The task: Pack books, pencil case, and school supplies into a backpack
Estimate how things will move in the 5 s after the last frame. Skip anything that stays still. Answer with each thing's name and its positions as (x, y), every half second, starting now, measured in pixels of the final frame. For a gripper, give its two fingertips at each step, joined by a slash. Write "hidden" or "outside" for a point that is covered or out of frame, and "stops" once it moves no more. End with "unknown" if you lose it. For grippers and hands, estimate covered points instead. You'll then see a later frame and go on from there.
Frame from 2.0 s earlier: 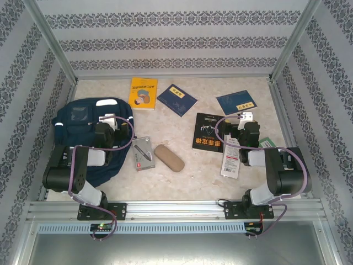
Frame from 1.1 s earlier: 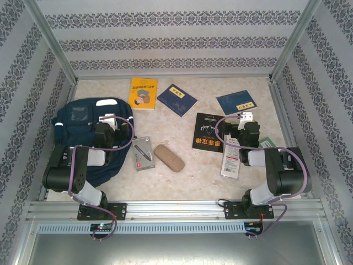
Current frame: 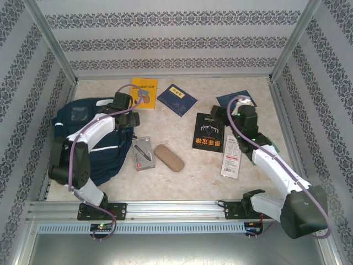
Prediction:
navy backpack: (94, 141) (94, 141) (94, 141) (94, 141) (94, 141) (95, 139) (113, 141) (120, 143) (121, 143) (121, 143) (121, 133)
yellow book: (143, 93) (143, 93) (143, 93) (143, 93) (143, 93) (143, 93) (150, 93) (152, 93) (152, 93) (152, 93) (155, 92)
dark blue book with yellow label: (177, 100) (177, 100) (177, 100) (177, 100) (177, 100) (177, 100) (186, 98) (188, 97) stops
grey pen box: (143, 153) (143, 153) (143, 153) (159, 137) (168, 129) (170, 128) (172, 129) (175, 130) (177, 130) stops
tan oblong case: (169, 158) (169, 158) (169, 158) (175, 153) (181, 153) stops
robot's left gripper: (125, 121)/(138, 120) (125, 124)/(138, 123) (108, 119)/(121, 116) (112, 124)/(125, 120) (127, 125)/(138, 125) (132, 121)/(132, 121) (156, 131)/(156, 131) (151, 130)/(161, 134) (128, 162)/(138, 158) (129, 175)/(137, 169) (122, 167)/(129, 163)
robot's right gripper: (215, 107)/(233, 111) (155, 146)/(172, 137) (127, 162)/(140, 147) (156, 148)/(170, 136) (175, 137)/(191, 128) (173, 132)/(191, 125) (179, 133)/(198, 127) (177, 133)/(195, 128) (164, 133)/(175, 129) (159, 123)/(166, 122) (163, 123)/(163, 123)

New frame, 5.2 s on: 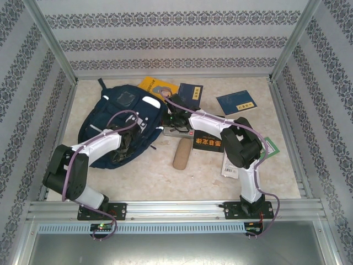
navy backpack: (121, 126) (120, 124) (120, 123) (120, 123) (120, 123) (120, 123) (122, 123) (128, 121) (135, 121) (138, 123) (138, 123)
yellow book: (157, 91) (158, 91) (160, 90) (160, 90) (160, 90) (160, 90) (160, 90) (161, 88) stops
grey pen box: (179, 129) (179, 129) (179, 129) (179, 129) (179, 129) (179, 129) (180, 129) (181, 128) (181, 125) stops
robot's left gripper: (118, 159)/(125, 156) (130, 155)/(142, 151) (148, 159)/(157, 155) (151, 152)/(160, 148) (149, 152)/(156, 148) (151, 148)/(152, 148) (144, 150)/(144, 150) (125, 164)/(126, 164) (138, 162)/(138, 162) (148, 160)/(149, 160) (149, 160)/(149, 160)
robot's right gripper: (164, 121)/(164, 121) (163, 121)/(163, 121) (163, 121)/(163, 121) (163, 122)/(163, 122) (162, 123)/(162, 123) (163, 123)/(163, 123) (165, 122)/(165, 122) (173, 112)/(173, 112) (176, 103)/(183, 106) (164, 134)/(171, 136) (156, 142)/(162, 145)

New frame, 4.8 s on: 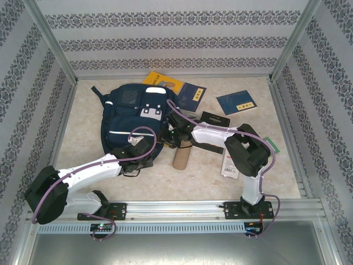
navy backpack: (138, 123) (138, 123) (139, 122) (150, 119) (155, 113) (153, 116) (150, 118) (151, 117) (151, 116) (155, 114) (155, 112)
dark blue book with yellow label: (190, 97) (190, 97) (191, 97) (197, 92) (202, 88) (202, 87) (202, 87) (203, 87) stops
black book with orange title: (211, 132) (211, 132) (211, 133) (215, 133) (216, 131) (216, 131) (216, 131) (218, 131) (220, 130) (224, 128) (224, 128)
grey pen box: (181, 123) (181, 122) (182, 119) (191, 111) (198, 109) (198, 109) stops
tan oblong case: (183, 153) (183, 153) (183, 153) (183, 153) (183, 154) (186, 155) (190, 157) stops
robot's left gripper: (149, 160)/(149, 160) (149, 160)/(150, 160) (149, 159)/(150, 159) (137, 156)/(138, 156) (141, 147)/(142, 147) (159, 158)/(160, 158) (162, 159)/(163, 159) (162, 159)/(163, 159) (154, 152)/(155, 152) (135, 142)/(135, 142) (129, 134)/(129, 134)
robot's right gripper: (156, 141)/(163, 144) (156, 143)/(163, 147) (163, 142)/(163, 142) (182, 128)/(182, 128) (189, 115)/(189, 115) (190, 105)/(196, 108) (176, 137)/(184, 141) (172, 144)/(175, 146) (182, 136)/(182, 136) (190, 130)/(191, 130) (186, 127)/(186, 128)

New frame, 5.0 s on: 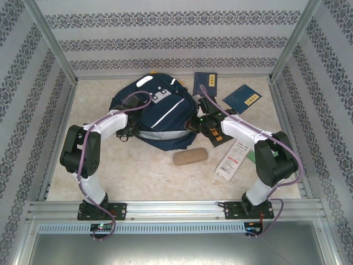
navy backpack: (155, 112) (151, 113) (147, 115) (143, 116) stops
black book with orange title: (224, 128) (224, 128) (224, 128) (224, 128) (224, 128) (223, 129) (217, 133) (212, 136) stops
grey pen box: (201, 109) (201, 109) (201, 109) (201, 109) (201, 109) (200, 109) (198, 108) (191, 107) stops
robot's left gripper: (129, 134)/(129, 134) (115, 128)/(129, 126) (130, 132)/(147, 128) (164, 131)/(180, 130) (172, 135)/(188, 135) (171, 137)/(188, 137) (174, 137)/(190, 136) (183, 137)/(194, 136) (195, 135)/(203, 135) (198, 136)/(204, 136) (198, 136)/(203, 136)
robot's right gripper: (187, 127)/(187, 127) (160, 136)/(161, 136) (170, 129)/(178, 130) (216, 118)/(227, 125) (230, 105)/(239, 112) (229, 106)/(237, 113) (210, 108)/(218, 113) (209, 108)/(218, 113) (219, 130)/(228, 135) (219, 135)/(226, 140) (219, 135)/(227, 140)

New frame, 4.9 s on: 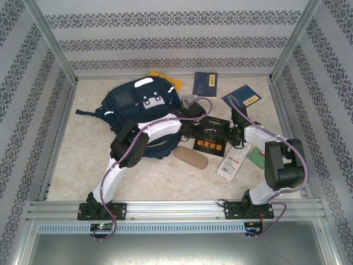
black book with orange title: (212, 136) (211, 136) (211, 136) (206, 133) (206, 128) (207, 125) (208, 120) (204, 116) (204, 116) (202, 115) (193, 112)
robot's left gripper: (199, 136)/(203, 137) (196, 136)/(202, 137) (195, 136)/(200, 137) (194, 134)/(197, 134) (194, 133)/(197, 133) (192, 134)/(197, 134) (183, 117)/(192, 120) (161, 125)/(169, 130) (155, 129)/(162, 135) (158, 130)/(158, 130) (157, 102)/(158, 103)
robot's right gripper: (219, 135)/(227, 140) (220, 138)/(228, 143) (216, 143)/(225, 148) (211, 142)/(217, 147) (204, 129)/(210, 134) (208, 131)/(209, 132) (210, 123)/(212, 124) (206, 121)/(208, 122) (205, 121)/(207, 122) (205, 120)/(206, 122) (203, 116)/(205, 118)

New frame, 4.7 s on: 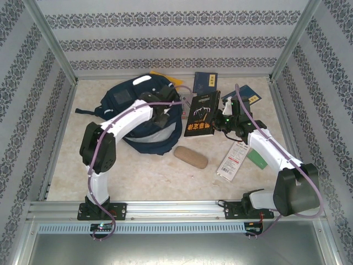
navy backpack: (143, 113) (145, 113) (148, 113) (149, 112) (149, 113) (149, 113) (143, 115) (137, 117) (135, 117) (132, 118) (131, 119)
black book with orange title: (202, 114) (186, 110) (171, 106) hidden hidden hidden hidden hidden hidden hidden hidden
robot's left gripper: (159, 120)/(159, 120) (156, 99)/(157, 99) (156, 92)/(157, 92) (157, 92)/(157, 92) (158, 93)/(158, 93) (157, 94)/(158, 94) (150, 101)/(151, 101) (146, 104)/(146, 104) (147, 106)/(147, 106) (147, 115)/(149, 115) (143, 114)/(153, 112)
robot's right gripper: (204, 119)/(206, 120) (196, 114)/(198, 116) (168, 113)/(169, 114) (152, 99)/(153, 101) (145, 105)/(148, 108) (154, 106)/(158, 111) (169, 111)/(175, 115) (196, 111)/(204, 115) (214, 106)/(220, 109) (232, 102)/(232, 102) (233, 107)/(233, 107)

